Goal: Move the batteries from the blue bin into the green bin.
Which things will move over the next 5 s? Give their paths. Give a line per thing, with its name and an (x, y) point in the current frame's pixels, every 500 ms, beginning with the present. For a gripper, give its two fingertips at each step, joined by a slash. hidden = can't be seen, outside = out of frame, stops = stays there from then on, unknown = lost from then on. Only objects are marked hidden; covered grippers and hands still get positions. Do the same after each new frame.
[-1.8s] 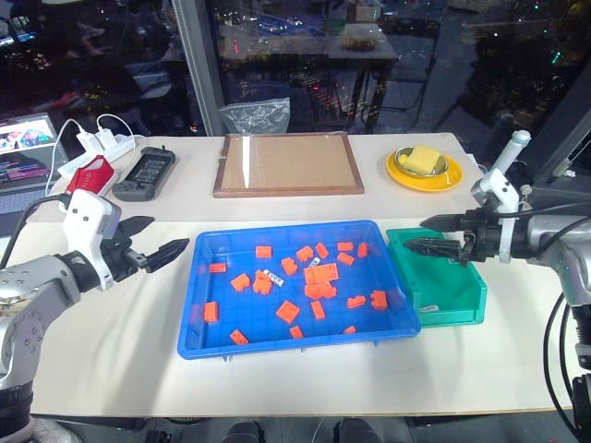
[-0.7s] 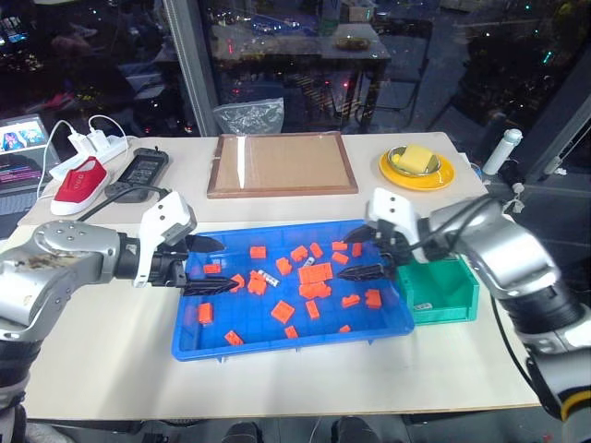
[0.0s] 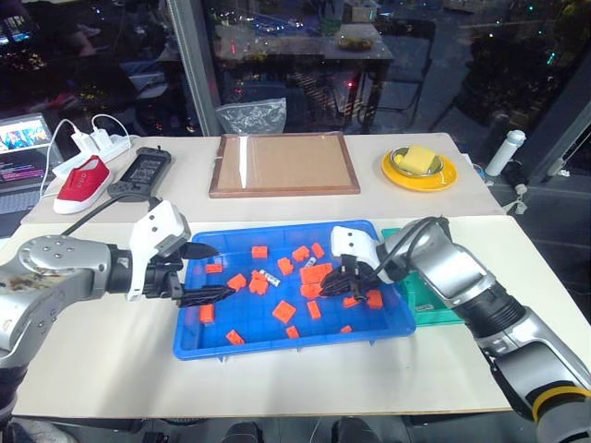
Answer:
white battery: hidden (313, 288) (313, 288) (314, 287) (316, 288) (316, 287) (315, 285) (315, 289) (359, 251) (414, 253) (431, 277)
stepped orange brick: (316, 290) (319, 289) (319, 291) (337, 311) (346, 313) (351, 315) (349, 314) (348, 314) (350, 314) (348, 314) (345, 313)
large orange brick: (317, 273) (318, 274) (318, 271) (318, 271) (320, 272) (320, 272) (320, 268) (325, 267) (333, 267) (331, 267) (328, 267)
left gripper: (220, 253)/(236, 291) (221, 253)/(237, 291) (217, 252)/(235, 291) (218, 253)/(235, 292) (215, 255)/(233, 293) (213, 256)/(231, 293) (212, 254)/(230, 291) (212, 252)/(230, 290) (221, 246)/(239, 284) (234, 239)/(250, 276) (224, 238)/(243, 274)
right gripper: (320, 285)/(318, 294) (317, 270)/(314, 296) (326, 283)/(321, 297) (344, 301)/(343, 317) (330, 278)/(331, 304) (316, 271)/(319, 298) (315, 276)/(314, 290) (315, 282)/(313, 291) (360, 248)/(357, 256) (418, 245)/(414, 253) (404, 216)/(396, 241)

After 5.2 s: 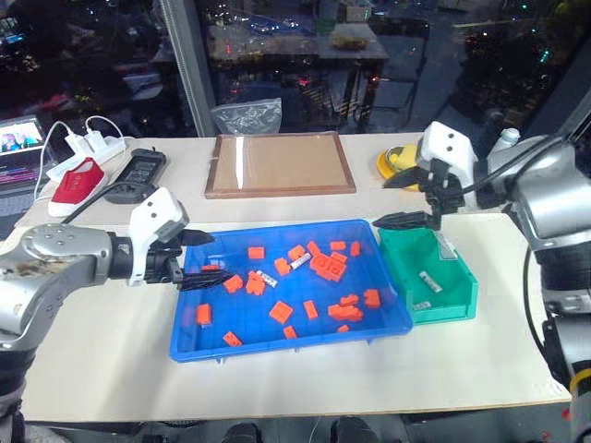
white battery: (300, 261) (299, 261) (297, 261) (299, 275) (293, 277) (293, 277) (295, 277) (295, 277) (299, 276) stops
large orange brick: (328, 267) (326, 267) (325, 267) (327, 268) (323, 269) (339, 258) (360, 270) (352, 277) stops
small orange brick: (296, 253) (295, 253) (294, 253) (293, 254) (293, 254) (293, 253) (295, 253) (295, 253) hidden hidden (314, 249)
left gripper: (215, 238)/(235, 274) (208, 243)/(229, 277) (201, 247)/(223, 281) (199, 249)/(222, 282) (199, 248)/(222, 282) (195, 254)/(214, 288) (199, 253)/(217, 288) (197, 254)/(215, 289) (189, 258)/(208, 294) stops
right gripper: (382, 186)/(371, 223) (342, 219)/(338, 252) (301, 251)/(304, 281) (300, 262)/(299, 281) (290, 268)/(291, 283) (300, 243)/(300, 259) (326, 258)/(327, 273) (320, 232)/(319, 266) (291, 262)/(286, 292) (300, 266)/(296, 284) (304, 272)/(302, 283)

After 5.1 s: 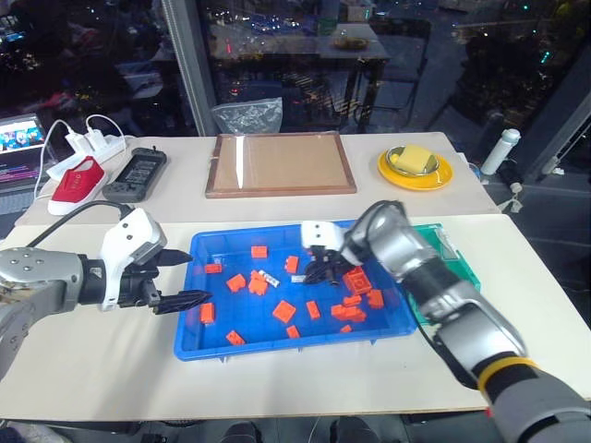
white battery: (303, 279) (369, 250) (429, 258) (420, 262) (411, 265) hidden hidden (406, 263) (407, 264) (411, 265) (413, 264)
white battery: (269, 279) (272, 278) (270, 278) (271, 278) (271, 278) (271, 278) (269, 279) (266, 277) (285, 266) (367, 235) (436, 226)
left gripper: (194, 258)/(212, 294) (227, 241)/(243, 280) (262, 218)/(278, 256) (228, 226)/(249, 261) (186, 237)/(210, 271) (167, 237)/(192, 274) (167, 234)/(191, 273) (169, 248)/(191, 286) (176, 251)/(196, 290) (192, 244)/(210, 284) (208, 238)/(223, 278)
right gripper: (305, 273)/(303, 282) (372, 244)/(368, 254) (435, 255)/(430, 263) (397, 227)/(391, 250) (328, 218)/(326, 254) (275, 244)/(276, 282) (259, 262)/(258, 296) (272, 268)/(266, 286) (287, 263)/(284, 270) (370, 234)/(366, 241) (439, 225)/(431, 234)

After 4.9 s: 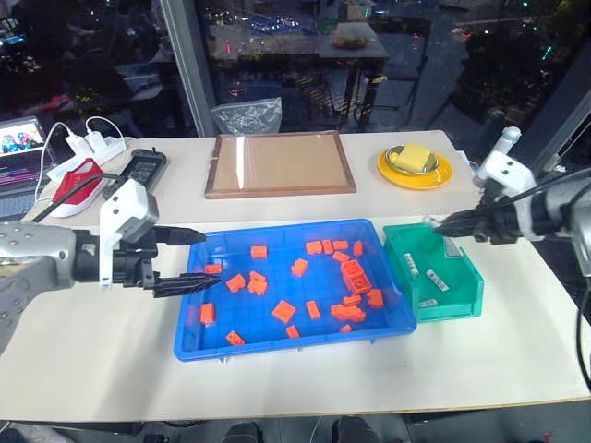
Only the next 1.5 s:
white battery: (411, 264) (419, 263) (428, 262) (429, 261)
white battery: (434, 223) (446, 235) (457, 247) hidden
left gripper: (207, 238)/(223, 279) (212, 236)/(226, 276) (218, 234)/(229, 273) (179, 191)/(208, 220)
right gripper: (439, 223)/(433, 231) (438, 230)/(425, 246) (438, 237)/(416, 261) (434, 209)/(413, 237)

